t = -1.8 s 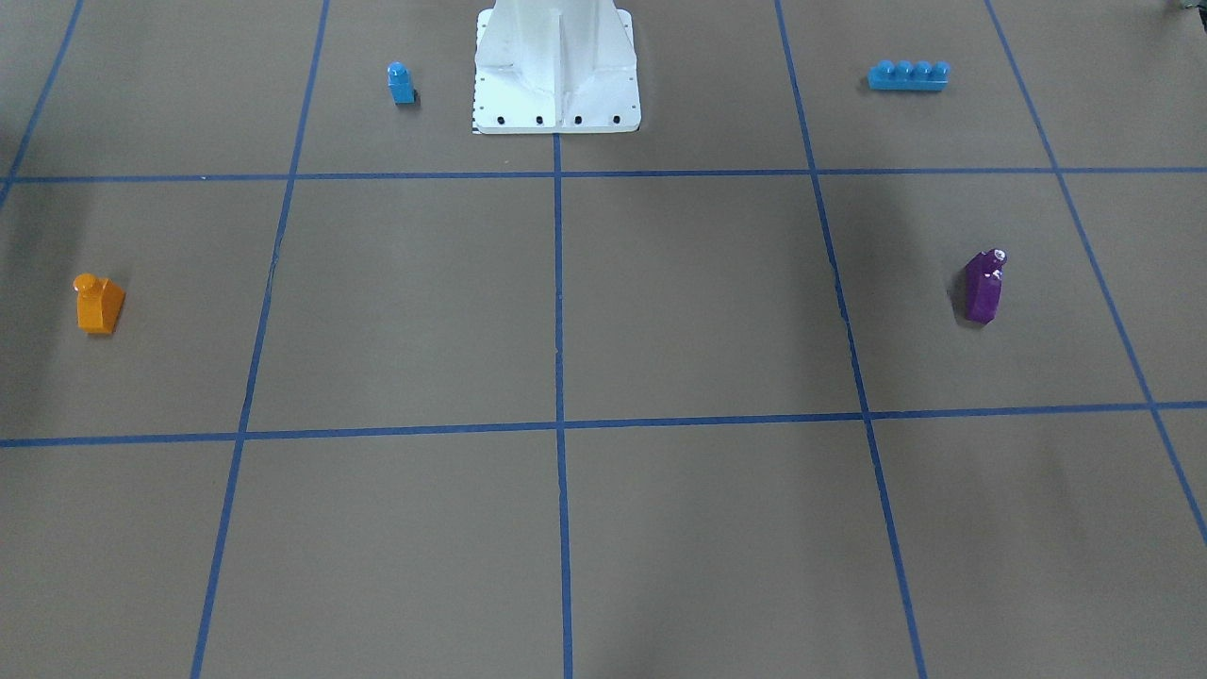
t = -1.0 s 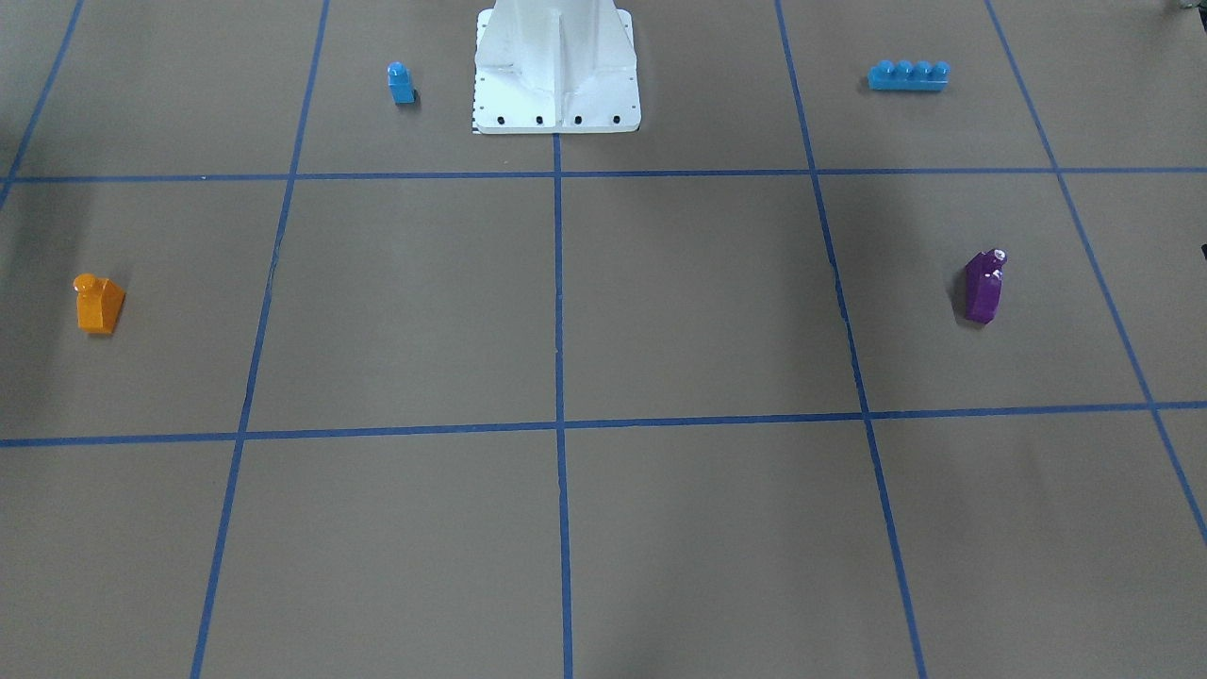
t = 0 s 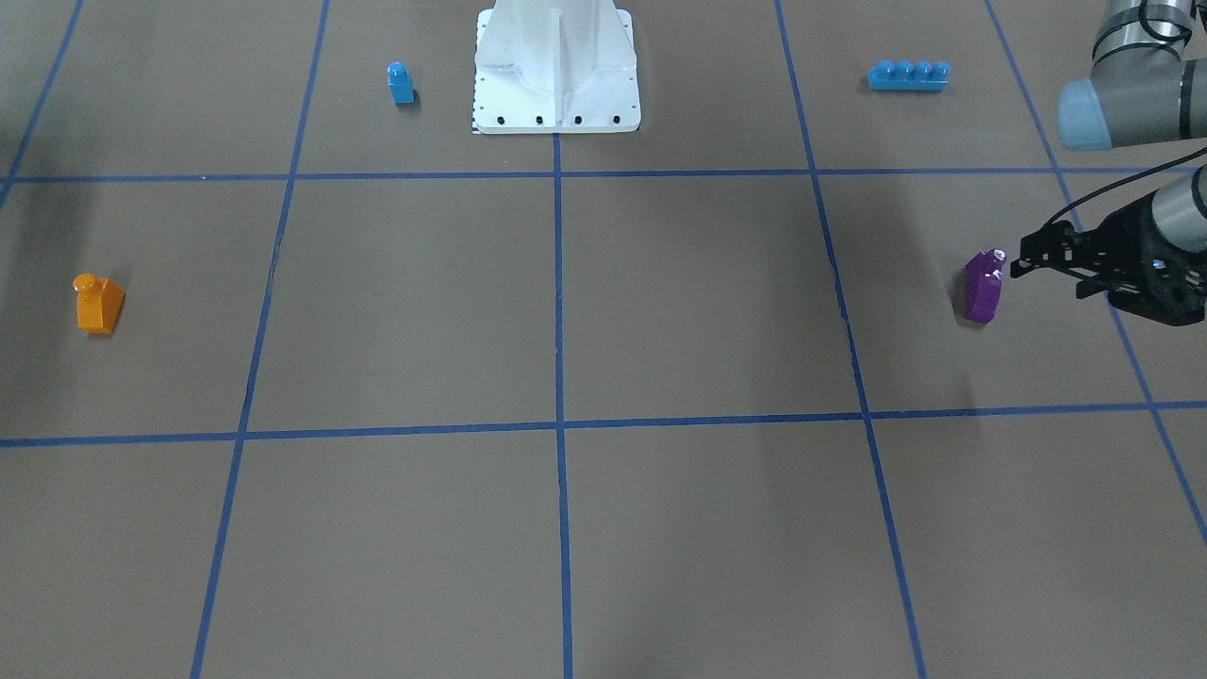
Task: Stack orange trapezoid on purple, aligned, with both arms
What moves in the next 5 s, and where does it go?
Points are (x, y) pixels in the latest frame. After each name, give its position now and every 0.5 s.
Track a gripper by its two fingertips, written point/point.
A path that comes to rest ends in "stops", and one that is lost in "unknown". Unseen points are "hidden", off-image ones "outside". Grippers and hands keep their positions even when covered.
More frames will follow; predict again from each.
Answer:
purple trapezoid block: (983, 287) (983, 287) (983, 287) (983, 287) (983, 287) (930, 294) (835, 298) (682, 293) (588, 296) (559, 300) (560, 301)
robot's left gripper: (1080, 294)/(1019, 274) (1037, 294)/(976, 275) (1016, 288)/(956, 270) (1016, 285)/(957, 268) (1010, 283)/(957, 268) (975, 281)/(953, 276) (840, 283)/(817, 279) (643, 274)/(619, 272) (571, 284)/(547, 283) stops

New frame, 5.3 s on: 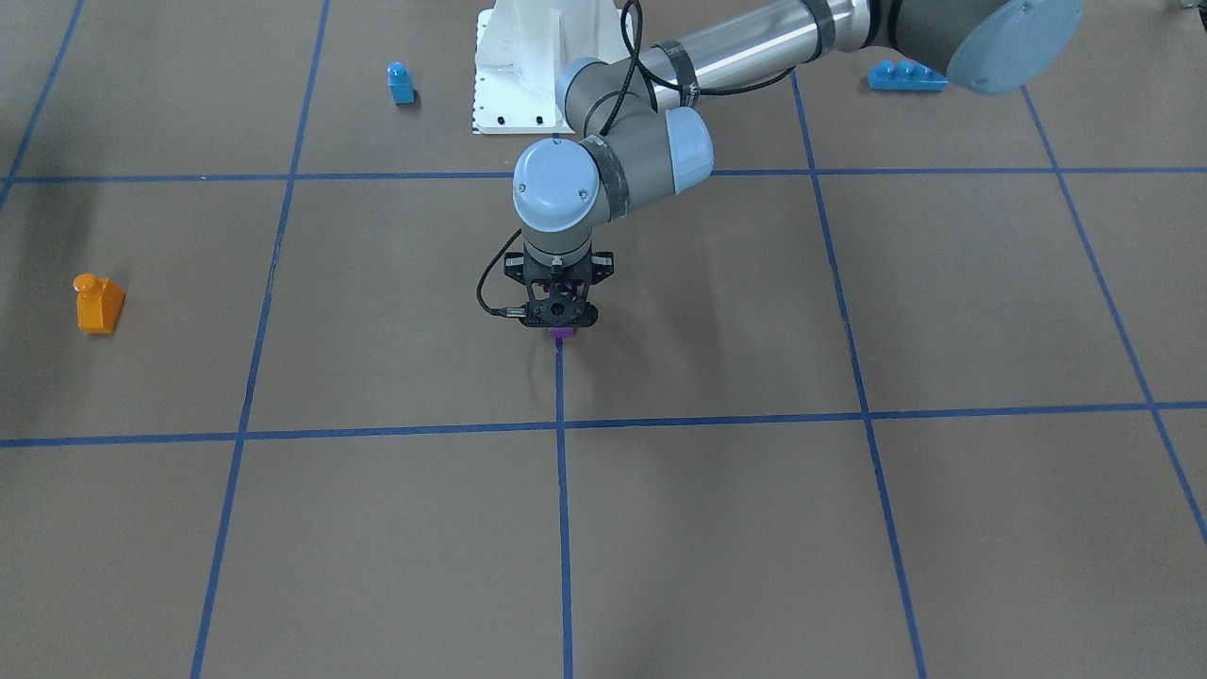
orange trapezoid block: (98, 306) (98, 306) (98, 306) (98, 306) (98, 306) (98, 306) (98, 306) (98, 306) (115, 305) (151, 304) (187, 302)
robot's left gripper: (571, 287)/(548, 287) (571, 287)/(548, 286) (574, 287)/(543, 286) (587, 287)/(522, 284) (625, 276)/(553, 275) (639, 277)/(567, 278) (642, 279)/(570, 279) (643, 279)/(571, 280) (644, 279)/(573, 280) (646, 280)/(575, 281) (698, 268)/(628, 267)
robot's right gripper: outside outside outside outside (32, 285)/outside (90, 292)/(21, 296) (124, 290)/(57, 291) (127, 293)/(59, 294) (131, 297)/(75, 297) (109, 296)/(84, 296) (167, 294)/(142, 295)

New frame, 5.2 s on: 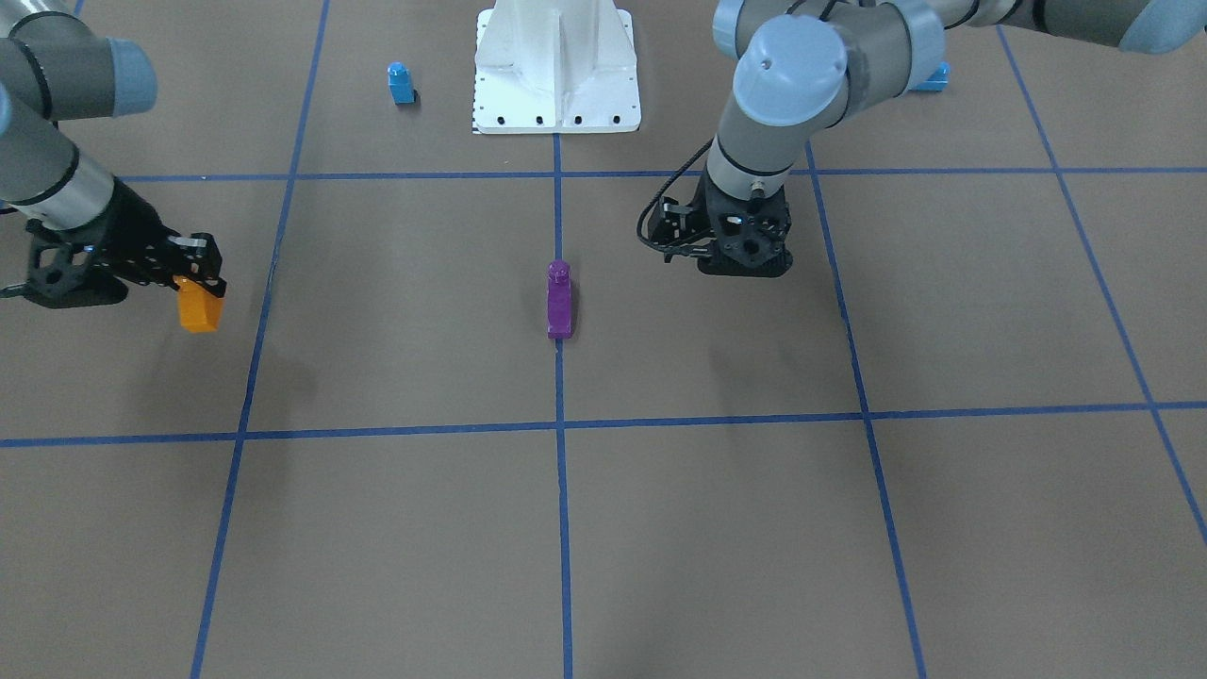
orange trapezoid block: (198, 302) (332, 287) (418, 277) (497, 269) (548, 265) (550, 267) (552, 269) stops
robot's left gripper: (737, 261)/(668, 257) (848, 251)/(779, 244) (875, 252)/(806, 246) stops
robot's right gripper: (221, 294)/(196, 296) (437, 263)/(413, 265) (555, 237)/(530, 240) (563, 256)/(539, 258) (560, 265)/(536, 267) (562, 264)/(538, 266) (566, 267)/(542, 269) (564, 271)/(540, 273) (562, 274)/(538, 276) stops

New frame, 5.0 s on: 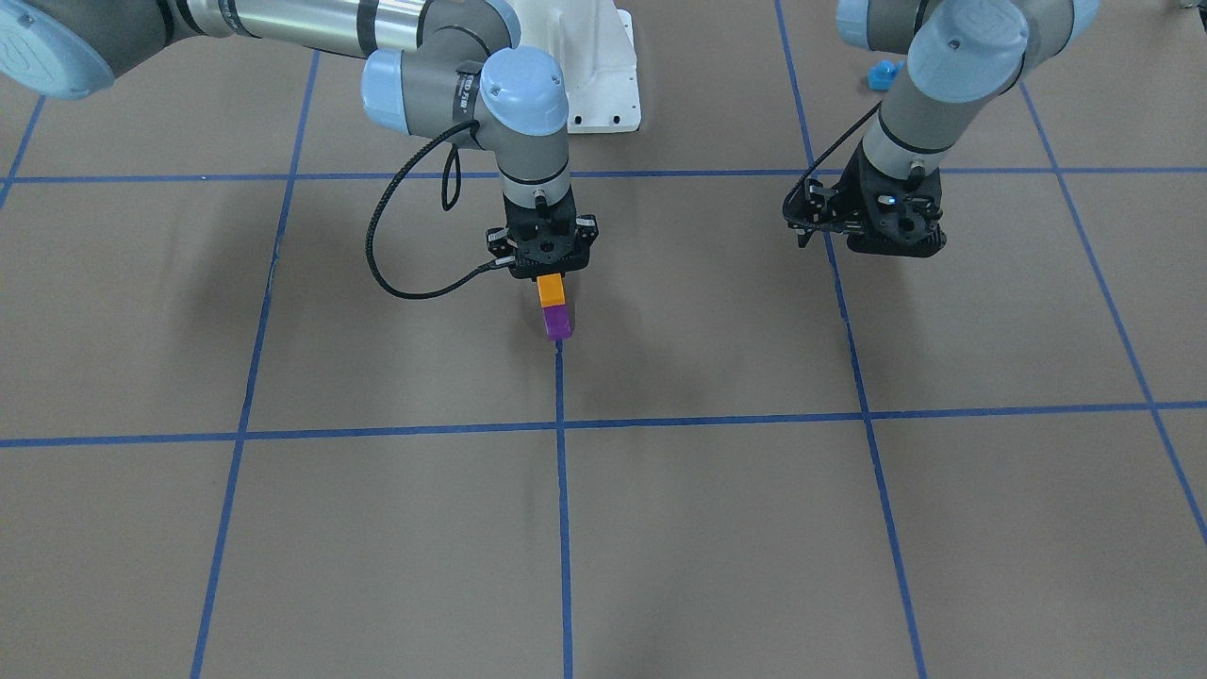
robot's left gripper: (874, 248)/(804, 242) (873, 248)/(803, 242) (874, 247)/(803, 241) (906, 249)/(834, 241) (1065, 263)/(990, 246) outside/(1157, 265) outside outside outside outside outside
robot's right gripper: (558, 279)/(535, 283) (566, 277)/(528, 283) (575, 263)/(509, 274) (471, 247)/(398, 254) (254, 275)/(174, 283) outside outside outside outside outside outside

